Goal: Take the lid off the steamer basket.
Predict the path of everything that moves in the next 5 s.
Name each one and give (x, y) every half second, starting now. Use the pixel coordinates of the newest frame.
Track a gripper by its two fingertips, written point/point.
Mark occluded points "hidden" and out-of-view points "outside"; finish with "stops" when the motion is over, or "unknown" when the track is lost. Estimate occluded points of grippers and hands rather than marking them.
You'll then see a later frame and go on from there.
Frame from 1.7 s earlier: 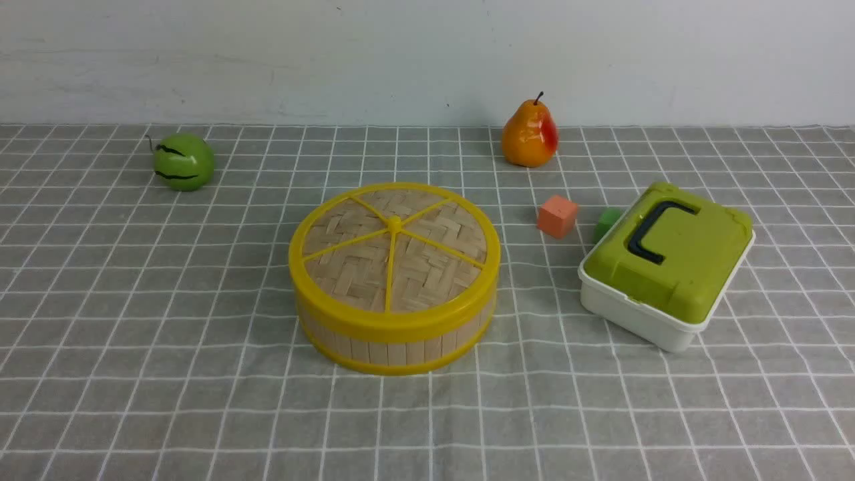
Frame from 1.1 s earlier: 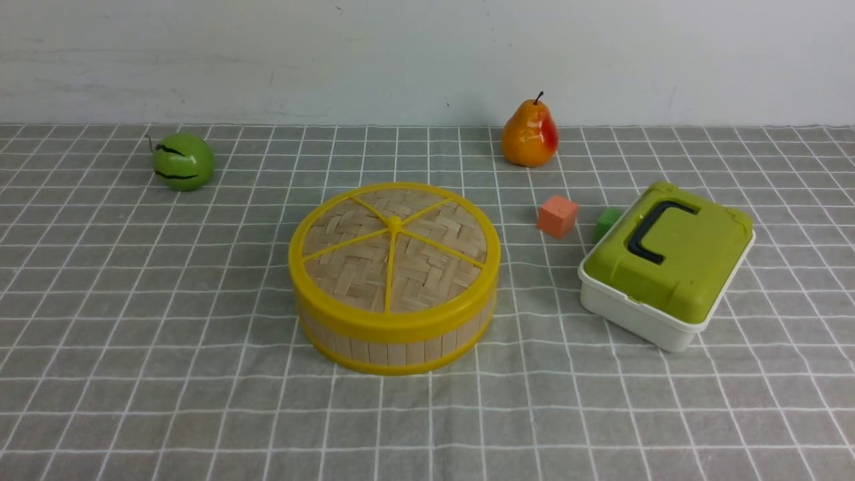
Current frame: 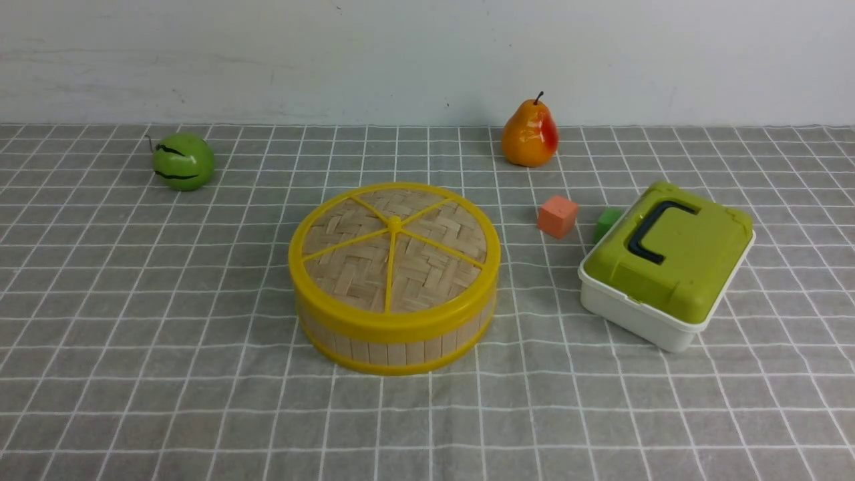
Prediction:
woven steamer lid with yellow rim: (394, 255) (394, 255) (394, 255) (394, 255) (394, 255) (394, 255) (394, 255) (365, 161) (95, 102) (74, 152) (131, 226)
robot's left gripper: outside outside outside (256, 64)/(256, 64) (385, 150)/(385, 150) (382, 205)/(420, 222) (389, 222)/(401, 226) (374, 160)/(386, 164) outside (162, 248)/(175, 246) (181, 264)/(193, 262)

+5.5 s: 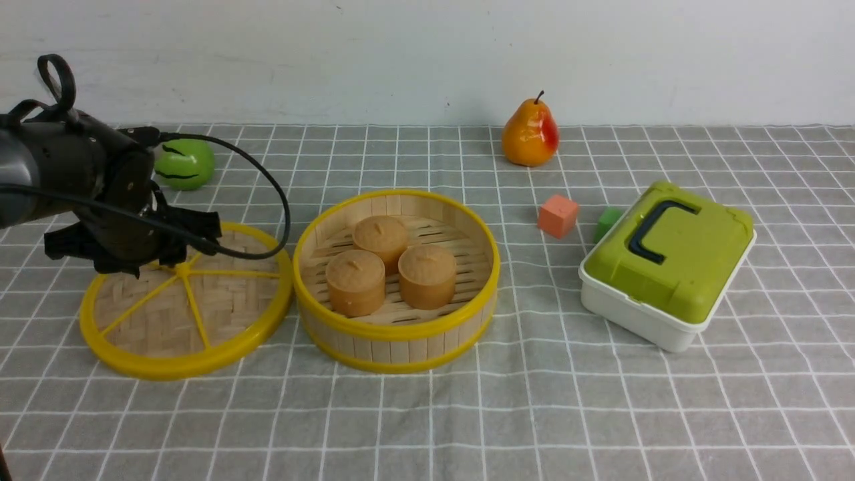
robot's left gripper: (137, 262)/(171, 258) outside outside outside outside outside outside outside stops

